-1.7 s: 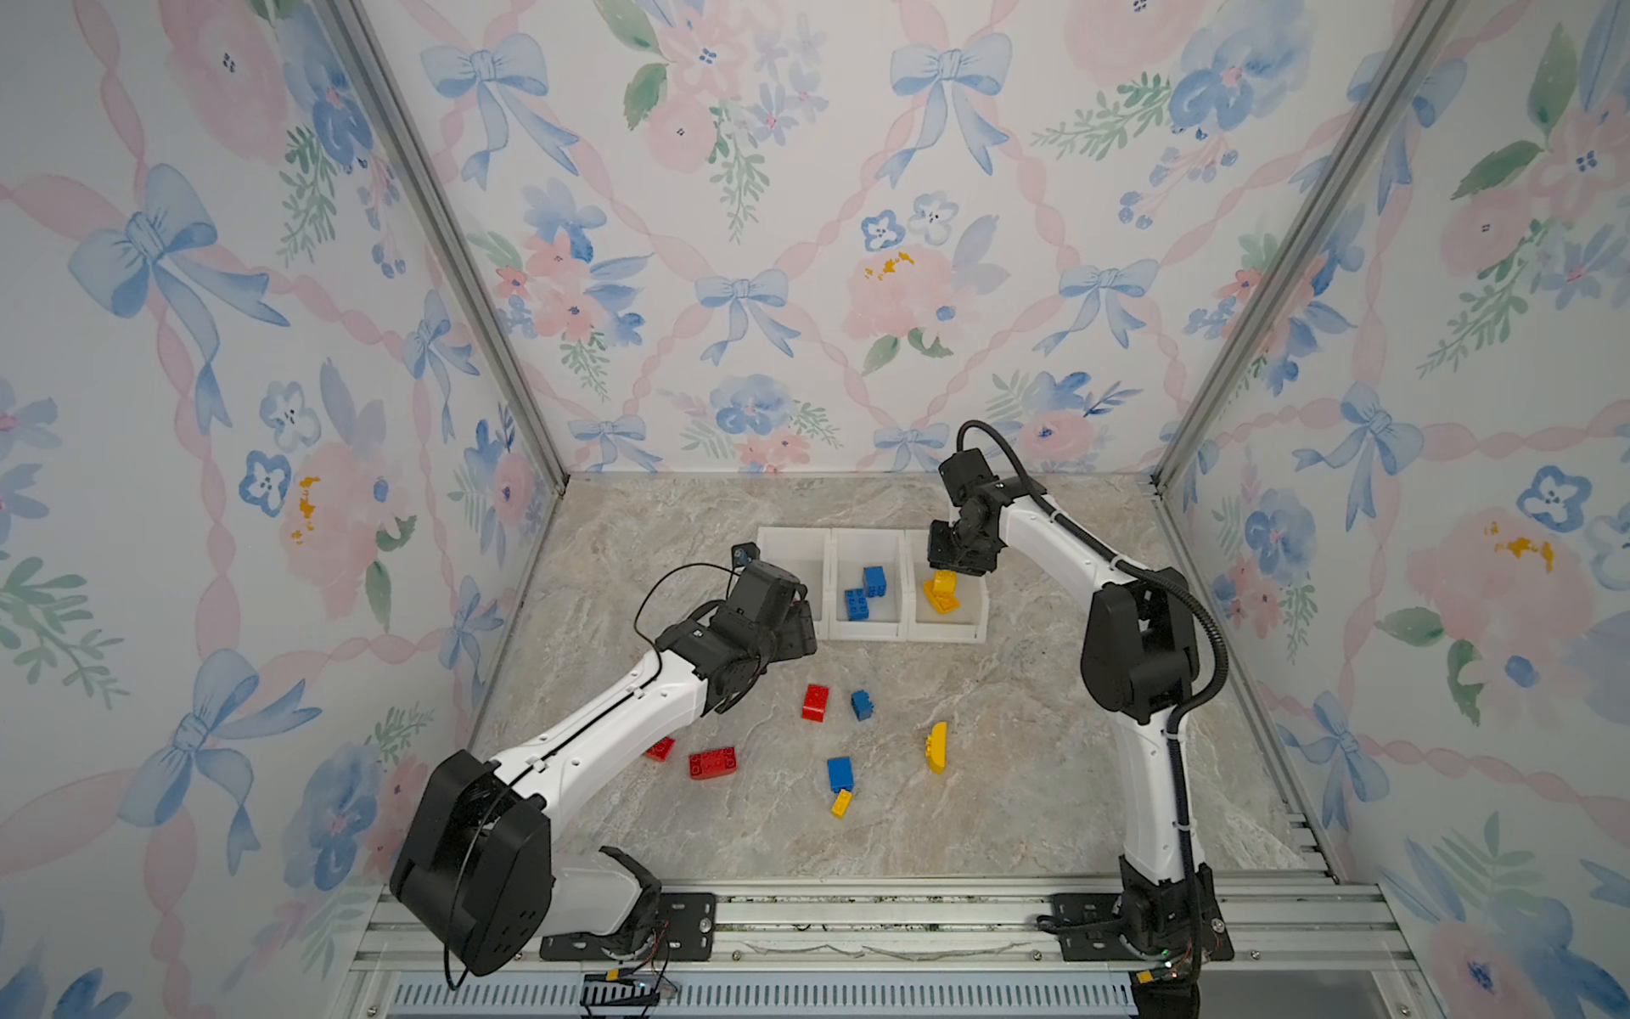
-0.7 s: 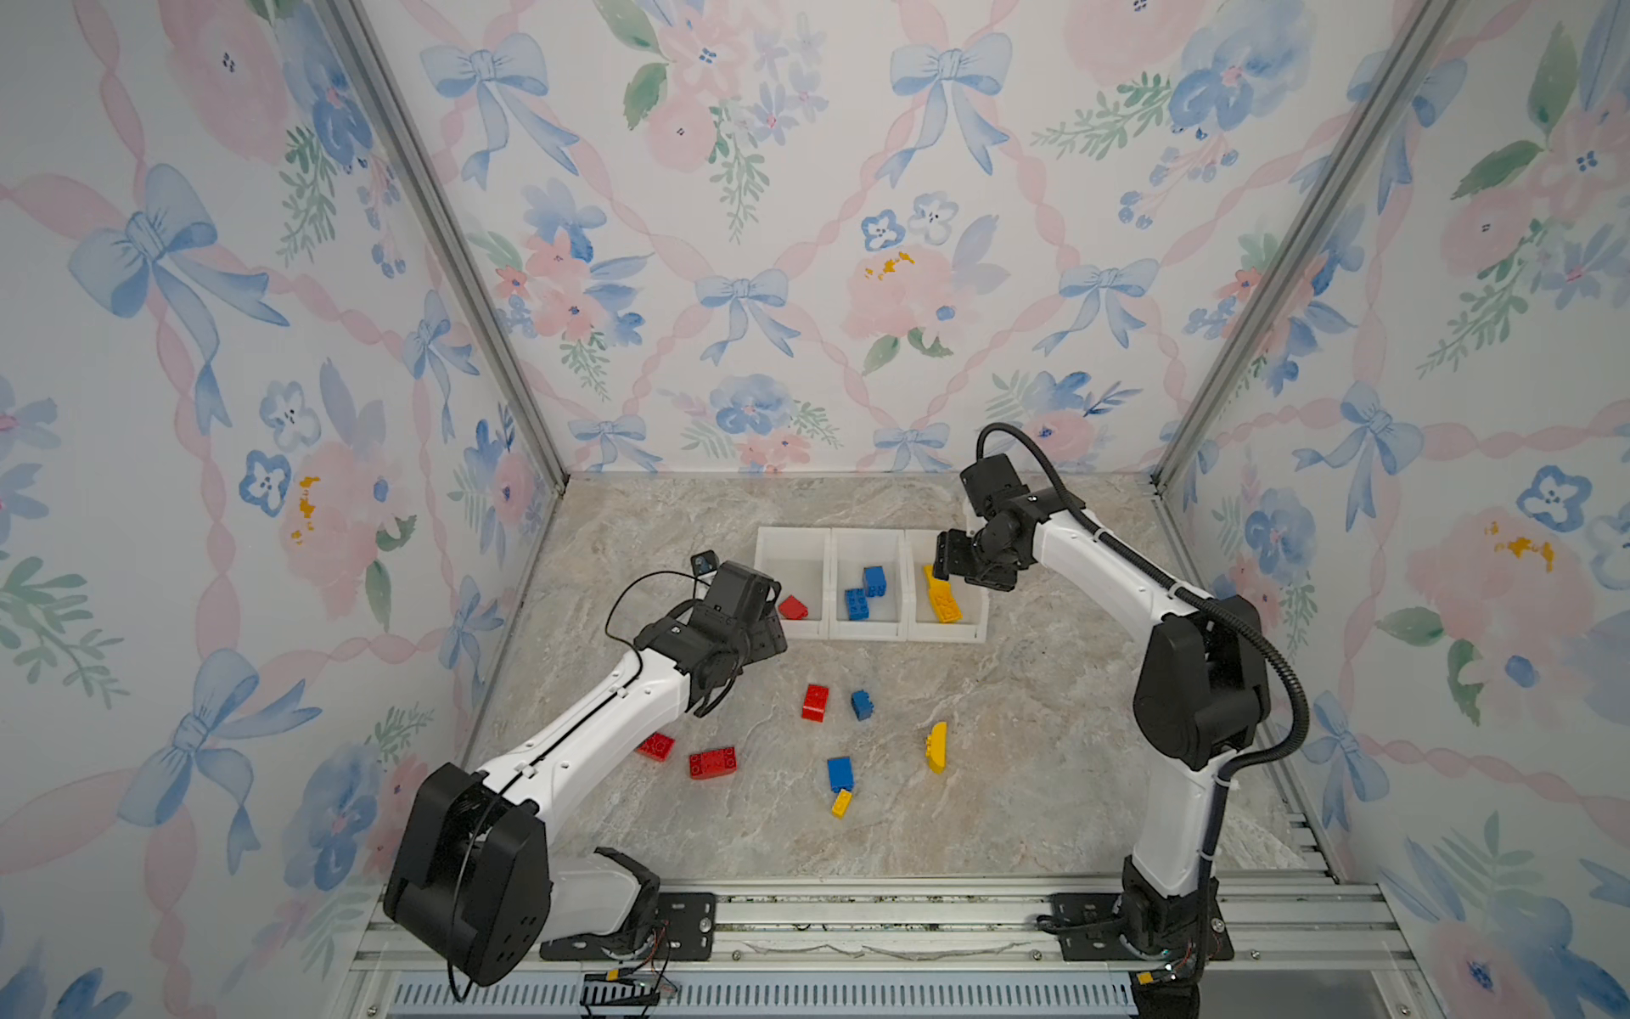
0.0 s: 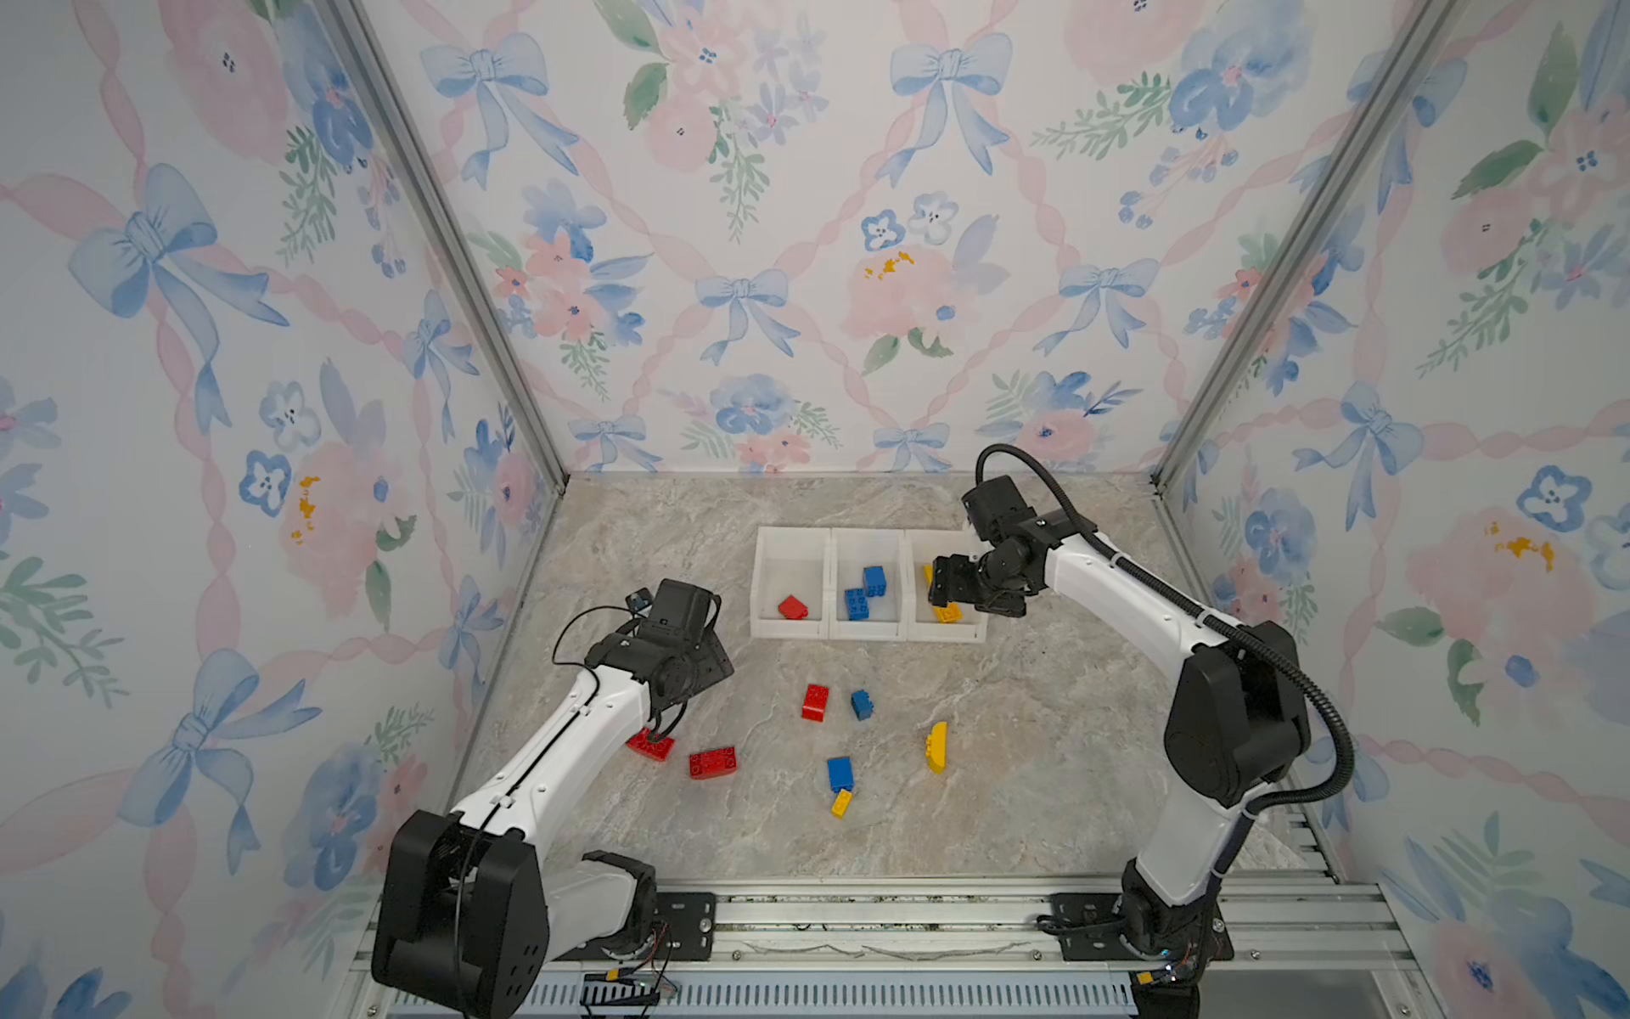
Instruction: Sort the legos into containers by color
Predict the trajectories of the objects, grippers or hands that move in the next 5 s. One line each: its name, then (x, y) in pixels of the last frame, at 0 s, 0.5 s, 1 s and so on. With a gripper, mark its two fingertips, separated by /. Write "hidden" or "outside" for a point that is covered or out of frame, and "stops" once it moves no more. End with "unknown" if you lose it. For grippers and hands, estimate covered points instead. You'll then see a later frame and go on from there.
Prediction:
red curved lego: (652, 744) (652, 744) (652, 744) (652, 744) (654, 744) (656, 744) (661, 734) (665, 726) hidden (805, 586) (808, 589)
robot's left gripper: (663, 691)/(714, 662) (636, 729)/(682, 696) (632, 757)/(677, 720) (634, 760)/(676, 722) (641, 756)/(672, 725) (646, 753)/(666, 731) (650, 743)/(665, 726) (685, 679)/(702, 666) (758, 604)/(778, 596) (791, 577)/(809, 574) (792, 575)/(820, 571)
robot's right gripper: (929, 598)/(981, 606) (930, 613)/(983, 621) (922, 612)/(978, 620) (916, 617)/(975, 626) (917, 615)/(975, 625) (918, 617)/(977, 627) (924, 622)/(984, 631) (932, 629)/(993, 640) (933, 640)/(994, 652) stops

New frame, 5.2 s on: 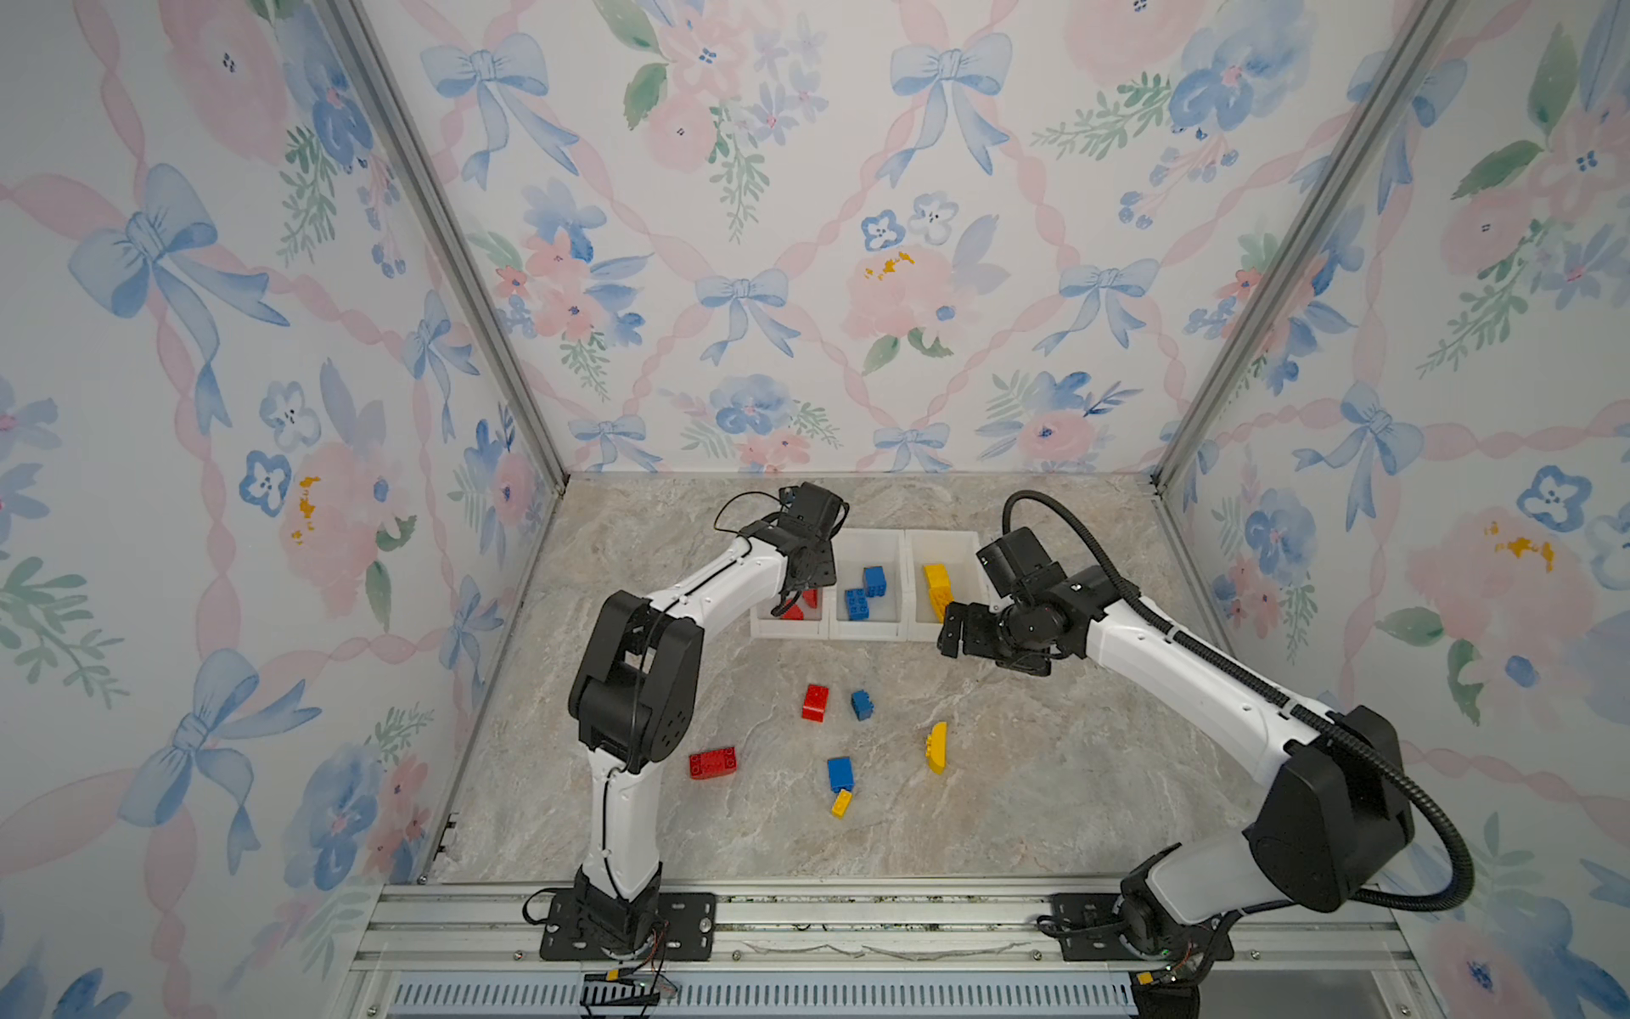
yellow curved lego: (937, 746) (937, 746) (937, 746) (937, 746) (937, 746) (937, 746) (939, 746) (941, 736) (942, 708) (953, 619) (950, 588)
robot's left gripper: (789, 573)/(821, 568) (780, 570)/(821, 564) (763, 582)/(810, 572) (750, 615)/(799, 604) (744, 621)/(792, 608) (734, 629)/(782, 615) (726, 631)/(773, 615) (722, 633)/(769, 617) (721, 639)/(769, 623) (719, 647)/(766, 630) (716, 654)/(763, 636)
robot's right gripper: (938, 644)/(1001, 658) (927, 654)/(991, 667) (916, 697)/(977, 705) (907, 726)/(965, 730) (906, 739)/(958, 741) (911, 745)/(949, 747) (919, 747)/(942, 748) (923, 746)/(940, 746) (924, 704)/(940, 704) (938, 615)/(954, 616) (931, 581)/(946, 582)

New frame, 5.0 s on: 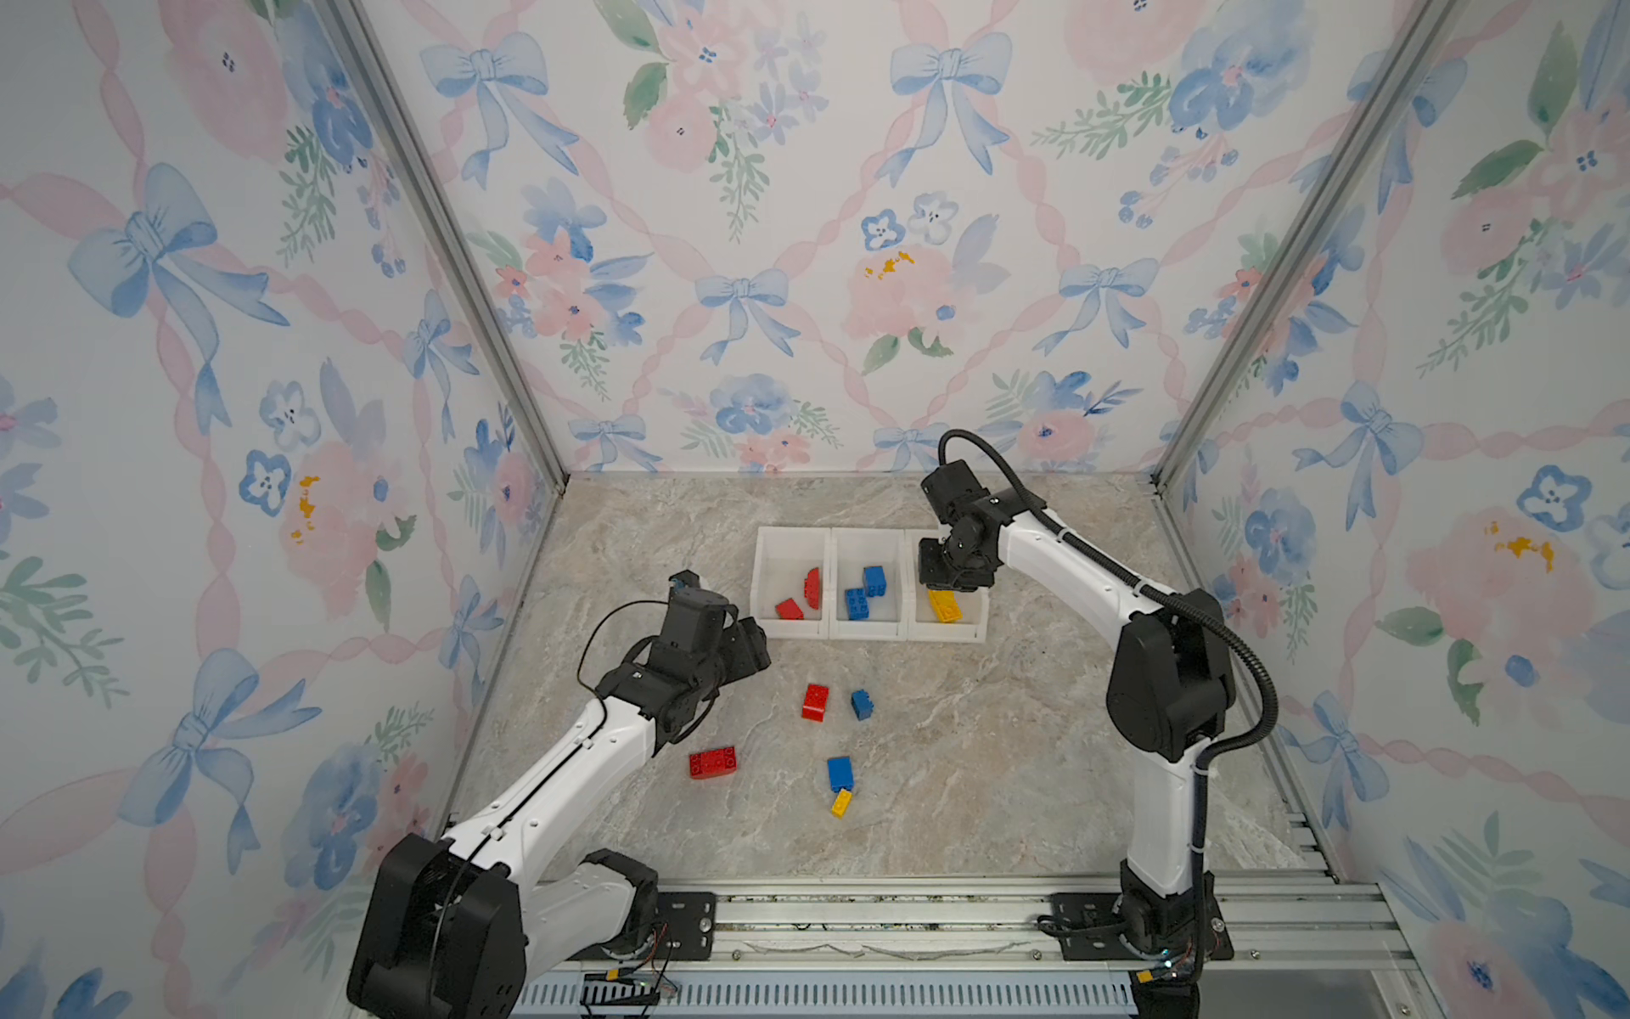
robot's left gripper: (716, 654)/(763, 636) (716, 652)/(762, 633) (716, 652)/(762, 633) (711, 677)/(754, 656) (704, 718)/(740, 689) (701, 761)/(727, 724) (703, 792)/(730, 736) (706, 787)/(728, 730) (710, 779)/(728, 727) (711, 778)/(726, 737) (712, 774)/(722, 750)
robot's right gripper: (931, 581)/(946, 582) (923, 586)/(948, 589) (922, 584)/(950, 587) (925, 582)/(966, 588) (930, 614)/(979, 617) (932, 626)/(988, 628) (932, 635)/(990, 636) (931, 639)/(989, 642) (928, 648)/(988, 653) stops

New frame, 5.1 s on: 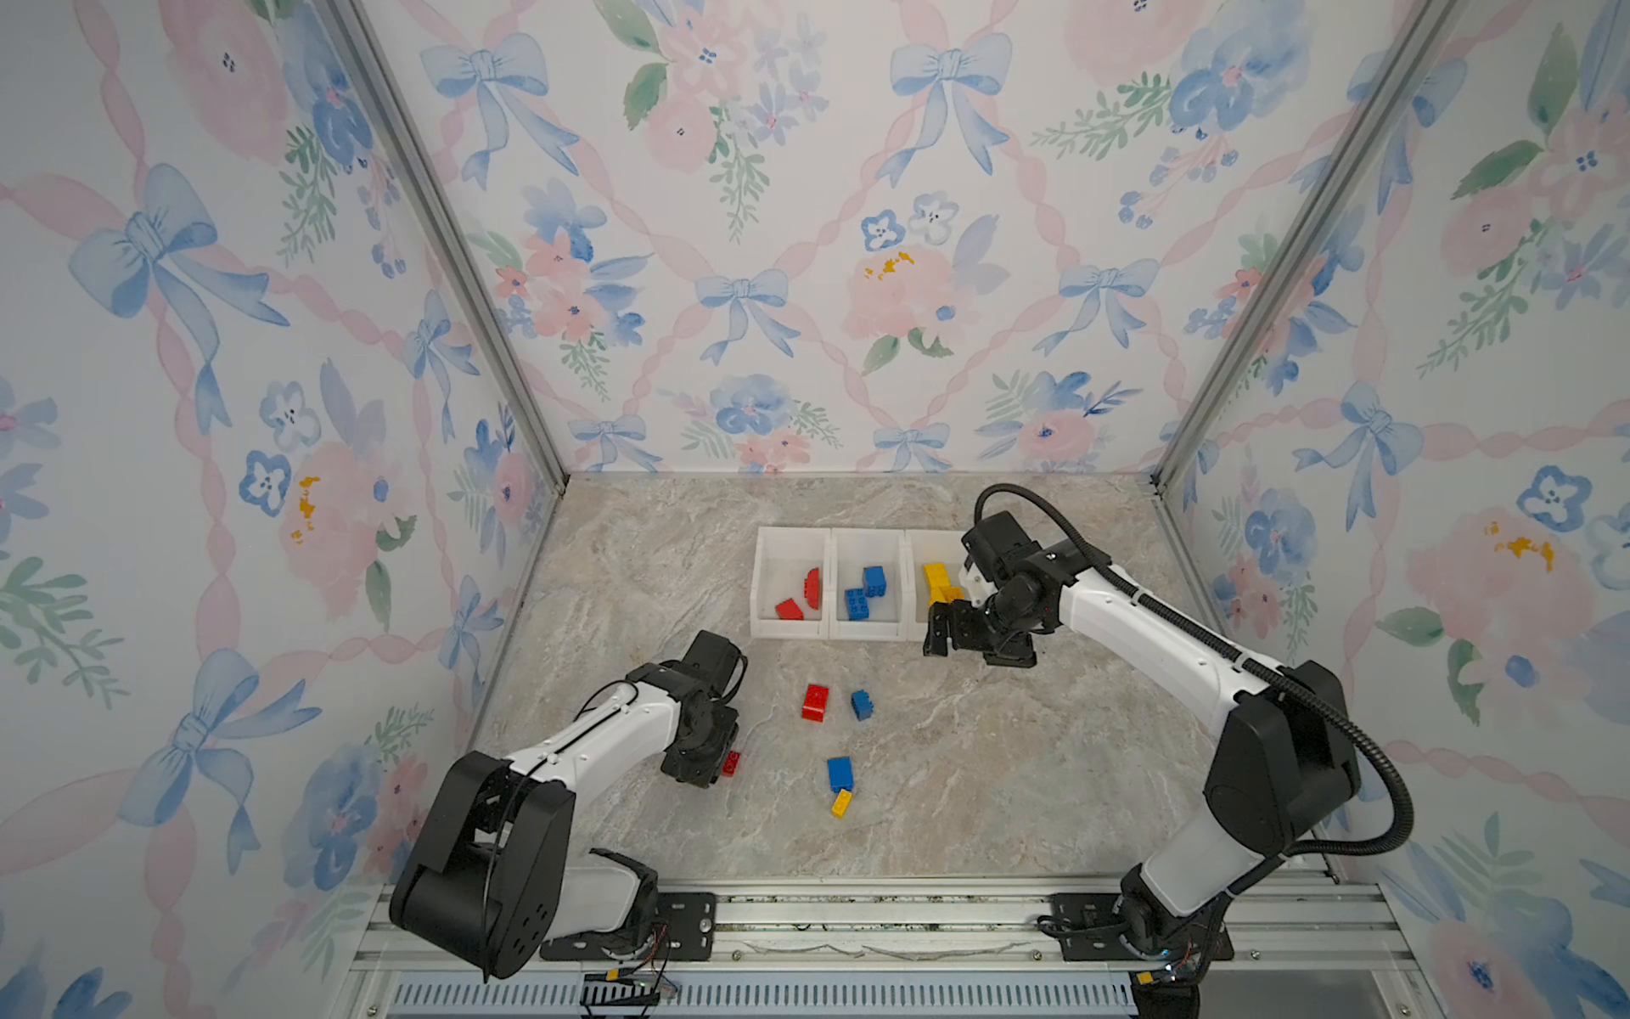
long red lego brick: (718, 759) (729, 723) (731, 655) (757, 595) (782, 579) stops
robot's left gripper: (712, 773)/(722, 751) (725, 732)/(734, 714) (723, 661)/(736, 646) (752, 578)/(768, 568) (782, 563)/(799, 559) (780, 574)/(799, 573) (772, 575)/(807, 572) (771, 561)/(812, 555) (760, 587)/(804, 579) (741, 623)/(787, 612) (715, 653)/(761, 638)
robot's right gripper: (924, 652)/(985, 661) (928, 656)/(989, 666) (933, 653)/(995, 664) (938, 656)/(1001, 667) (948, 663)/(1012, 676) (952, 663)/(1017, 677) (950, 666)/(1015, 679) (942, 671)/(1007, 681) (906, 681)/(971, 682) (862, 703)/(926, 690) (843, 718)/(898, 699)

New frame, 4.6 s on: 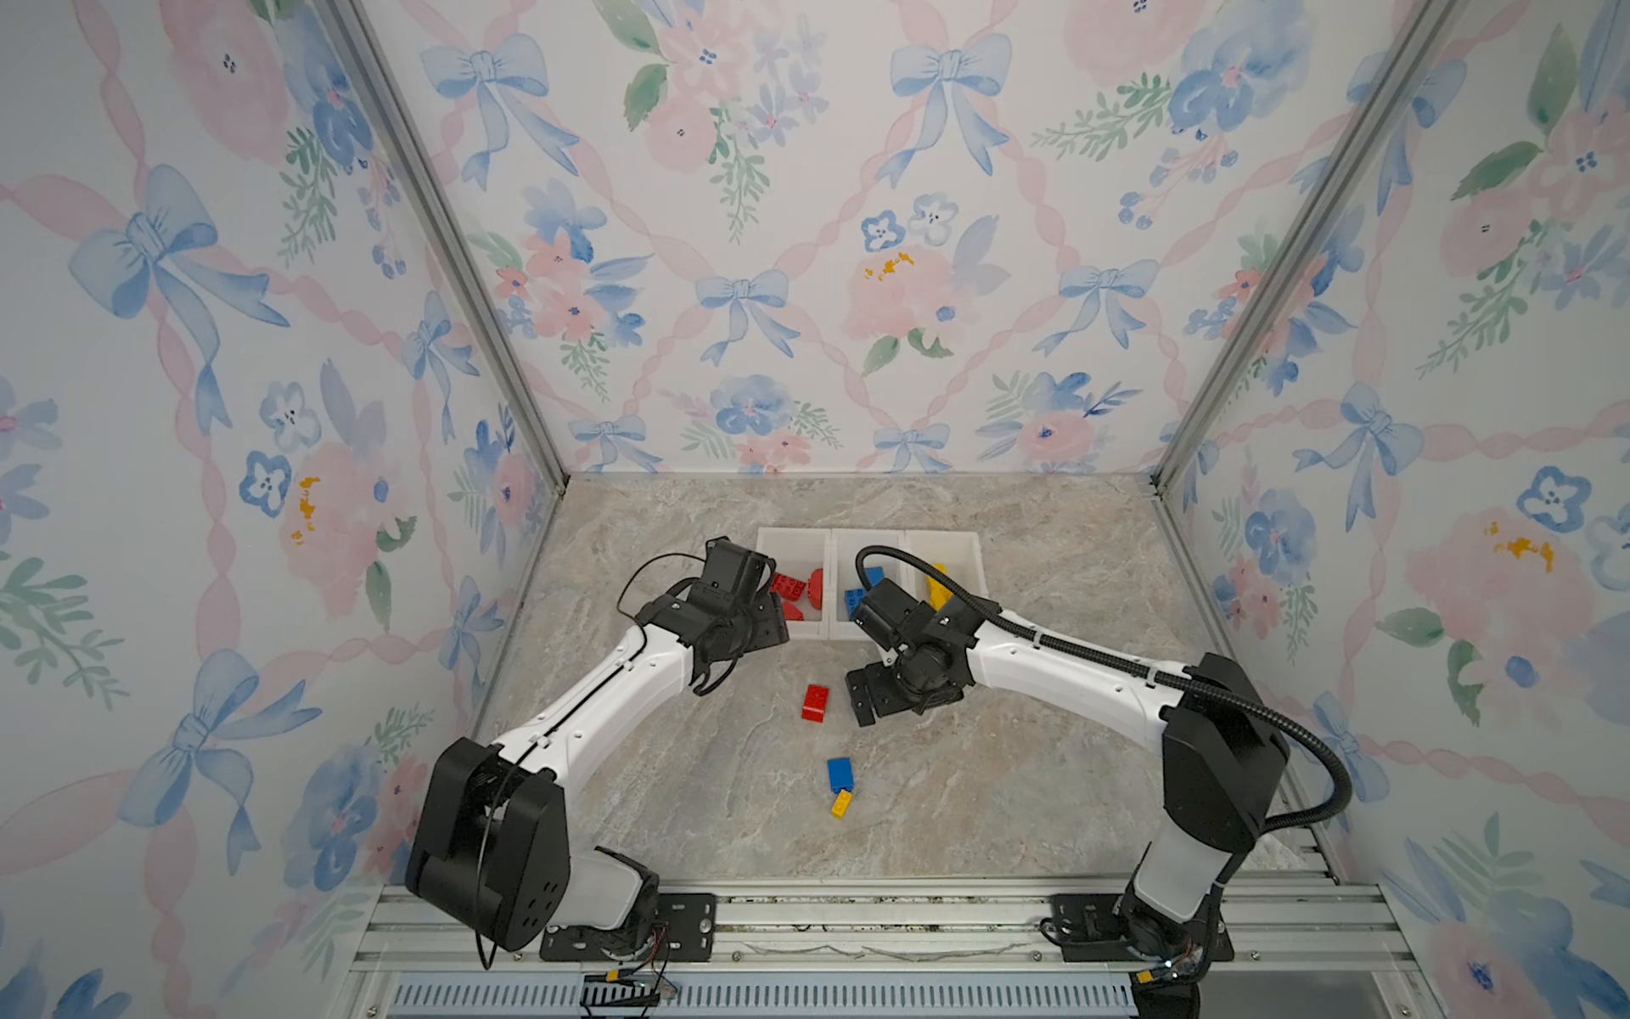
robot's left gripper: (734, 631)/(779, 619) (713, 658)/(758, 642) (708, 663)/(753, 646) (705, 665)/(750, 646) (705, 666)/(750, 646) (705, 669)/(751, 647) (712, 666)/(765, 642) (716, 664)/(770, 640) (718, 665)/(773, 641) (721, 667)/(777, 644) (733, 672)/(787, 653)
robot's right gripper: (856, 711)/(917, 695) (841, 718)/(895, 698) (837, 716)/(879, 697) (846, 710)/(874, 698) (854, 705)/(870, 698) (859, 696)/(874, 689) (873, 636)/(888, 631) (866, 578)/(881, 576) (854, 564)/(869, 562) (844, 566)/(873, 563) (860, 576)/(895, 574)

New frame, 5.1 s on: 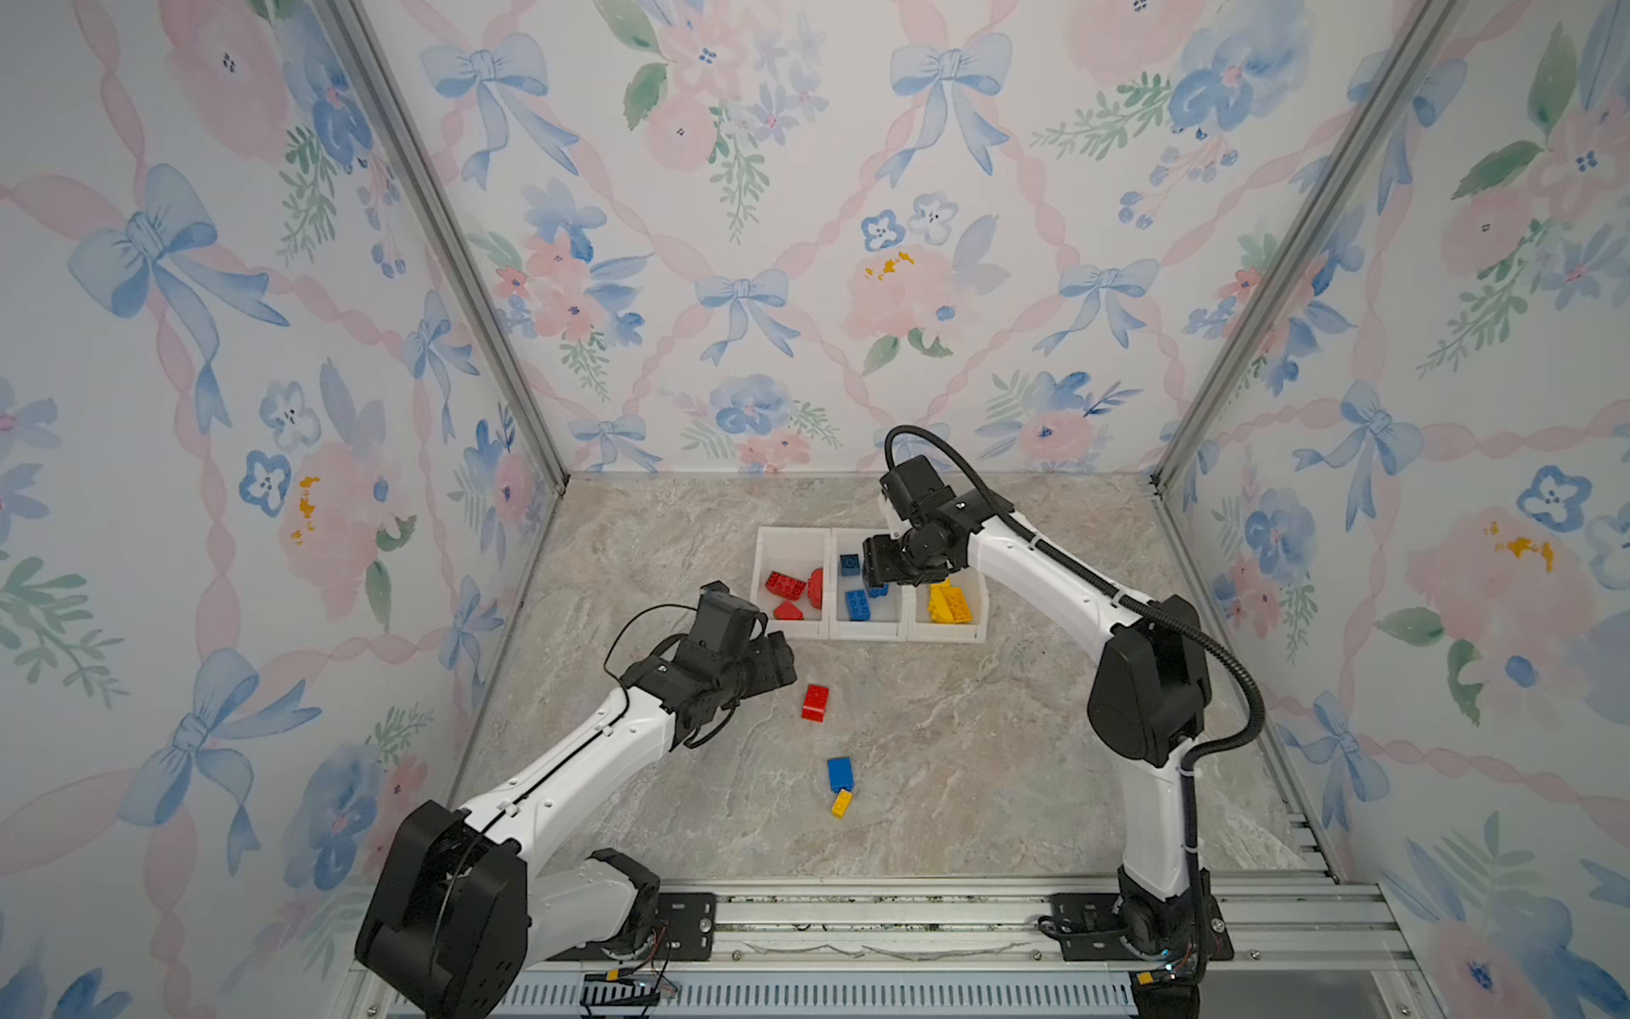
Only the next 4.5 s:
short red lego brick: (815, 701) (815, 701) (815, 701) (815, 701) (815, 701) (815, 703) (819, 692) hidden hidden (802, 560)
robot's left gripper: (737, 673)/(791, 656) (769, 671)/(823, 661) (792, 671)/(844, 671) (798, 691)/(843, 699) (798, 698)/(834, 705) (808, 697)/(828, 701) (810, 690)/(828, 693) (821, 611)/(840, 611) (809, 563)/(827, 563) (797, 547)/(814, 547)
robot's right gripper: (865, 573)/(903, 571) (893, 615)/(946, 613) (924, 650)/(980, 651) (942, 665)/(1001, 669) stops

